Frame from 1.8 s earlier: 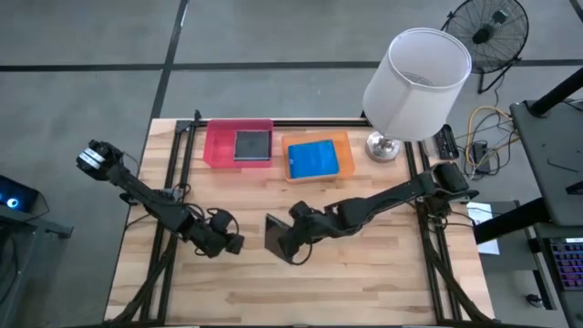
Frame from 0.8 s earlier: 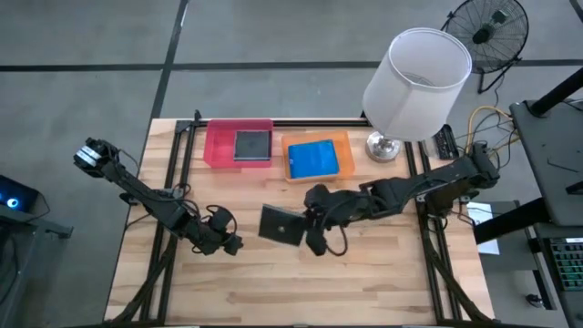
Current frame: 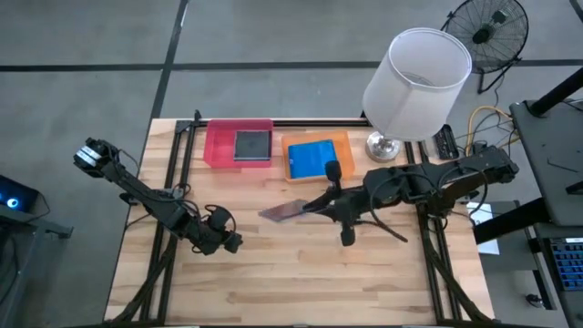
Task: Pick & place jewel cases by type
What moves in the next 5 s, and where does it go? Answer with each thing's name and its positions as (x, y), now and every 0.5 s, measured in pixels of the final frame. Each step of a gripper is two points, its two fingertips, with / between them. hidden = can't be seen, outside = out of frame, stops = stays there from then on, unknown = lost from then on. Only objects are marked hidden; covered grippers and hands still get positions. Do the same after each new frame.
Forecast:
black CD jewel case: (285, 210) (290, 190) (294, 192) (310, 207) (327, 221) (327, 235) (323, 249) (320, 263) (314, 263) (308, 260) (308, 257)
robot's left gripper: (238, 241)/(242, 243) (242, 230)/(246, 232) (244, 223)/(248, 224) (244, 222)/(248, 223) (244, 221)/(248, 222) (258, 222)/(261, 221) (274, 215)/(274, 213) (277, 214)/(275, 211) (272, 219)/(266, 215) (281, 218)/(276, 214) (296, 227)/(292, 223)
robot's right gripper: (304, 209)/(304, 209) (302, 192)/(302, 192) (309, 194)/(309, 194) (341, 209)/(341, 209) (351, 222)/(351, 222) (348, 226)/(348, 226) (342, 242)/(342, 242) (335, 258)/(335, 258) (324, 263)/(324, 263) (318, 263)/(317, 263) (324, 254)/(324, 254)

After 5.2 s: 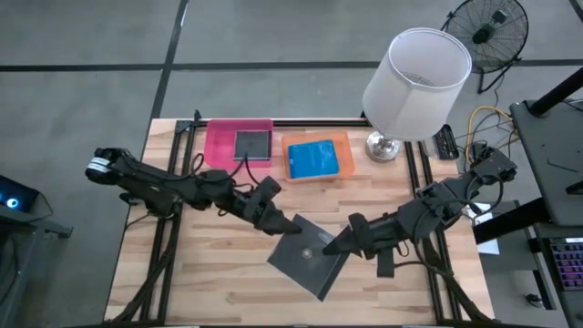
black CD jewel case: (310, 256) (310, 249) (312, 247) (313, 242) (313, 242) (313, 242) (313, 242) (313, 241) (314, 236) (315, 231) (319, 210)
robot's left gripper: (301, 231)/(297, 228) (311, 240)/(307, 237) (311, 236)/(308, 234) (310, 230)/(307, 228) (309, 229)/(307, 227) (308, 229)/(306, 228) (308, 228)/(307, 228) (307, 227)/(307, 227) (305, 228)/(305, 228) (307, 220)/(307, 220) (310, 200)/(310, 200)
robot's right gripper: (324, 253)/(324, 253) (325, 247)/(325, 246) (327, 244)/(327, 244) (328, 241)/(328, 241) (328, 240)/(328, 240) (328, 240)/(328, 240) (328, 240)/(328, 240) (327, 240)/(327, 239) (331, 234)/(329, 231) (335, 224)/(331, 218) (348, 194)/(347, 183)

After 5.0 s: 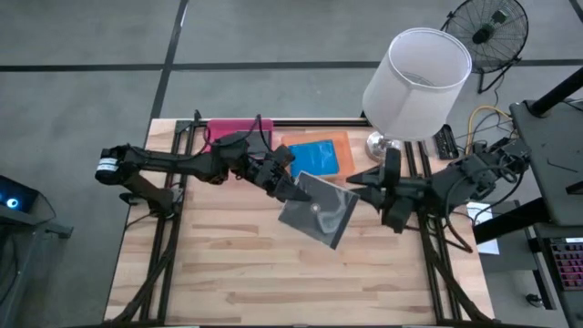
black CD jewel case: (319, 210) (309, 193) (283, 162) (270, 139) (256, 116) (248, 107) (249, 121) (250, 129) (250, 131) (251, 133) (251, 137)
robot's left gripper: (310, 200)/(310, 200) (301, 184)/(301, 184) (275, 155)/(275, 155) (252, 130)/(252, 130) (241, 106)/(241, 106) (241, 98)/(241, 98) (241, 116)/(241, 116) (244, 126)/(244, 126) (245, 128)/(245, 128) (244, 128)/(244, 128) (243, 133)/(243, 133)
robot's right gripper: (348, 194)/(347, 183) (364, 172)/(365, 159) (371, 149)/(379, 135) (343, 181)/(349, 167) (313, 204)/(317, 190) (307, 207)/(312, 194) stops

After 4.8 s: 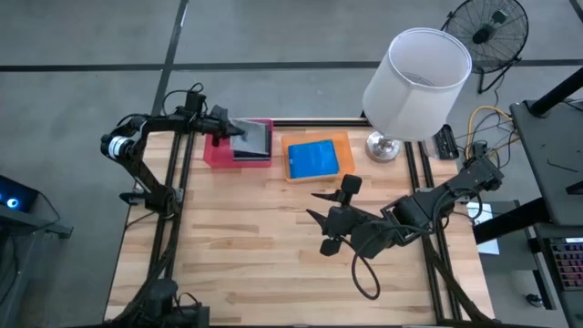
robot's left gripper: (243, 131)/(243, 131) (245, 135)/(245, 135) (248, 135)/(248, 135) (247, 136)/(249, 135) (242, 142)/(248, 135) (234, 139)/(243, 133) (222, 134)/(235, 131) (219, 118)/(231, 116) (210, 114)/(222, 112) (212, 120)/(219, 119) (197, 117)/(192, 118)
robot's right gripper: (308, 209)/(312, 195) (308, 208)/(312, 195) (308, 208)/(312, 195) (308, 208)/(312, 195) (308, 208)/(312, 195) (308, 209)/(312, 195) (308, 208)/(312, 195) (307, 204)/(311, 191) (303, 203)/(308, 189) (301, 202)/(306, 188) (289, 220)/(292, 203)

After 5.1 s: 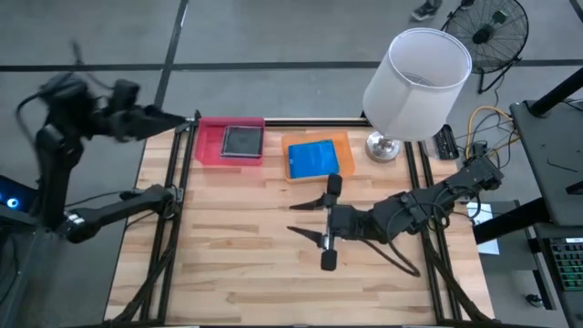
robot's left gripper: (189, 120)/(180, 123) (138, 121)/(128, 129) (143, 147)/(141, 151) (139, 162)/(139, 162) (116, 186)/(116, 186) (130, 213)/(130, 213) (156, 225)/(156, 225) (163, 230)/(163, 230) (177, 232)/(177, 232) (200, 209)/(200, 209) (214, 183)/(214, 183)
robot's right gripper: (288, 225)/(290, 208) (294, 239)/(293, 233) (293, 241)/(293, 241) (292, 237)/(292, 237) (291, 235)/(291, 235) (290, 223)/(290, 223) (284, 224)/(284, 224) (271, 216)/(271, 216) (268, 203)/(268, 203) stops

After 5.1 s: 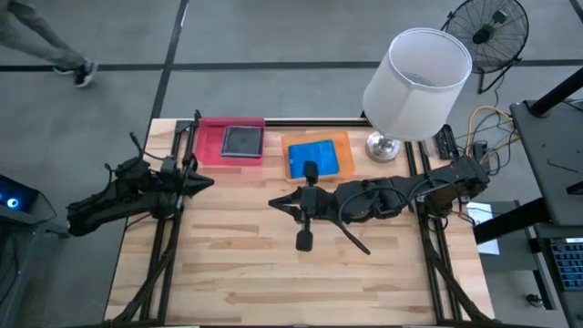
robot's left gripper: (216, 183)/(216, 183) (228, 176)/(228, 176) (231, 182)/(231, 182) (232, 194)/(232, 194) (228, 214)/(228, 214) (225, 220)/(225, 220) stops
robot's right gripper: (269, 203)/(269, 203) (269, 206)/(269, 206) (270, 204)/(270, 204) (297, 202)/(297, 202) (315, 206)/(315, 206) (323, 211)/(323, 211) (339, 228)/(339, 228) (361, 240)/(361, 240) (375, 228)/(375, 228) (376, 216)/(376, 216) (372, 199)/(372, 199)

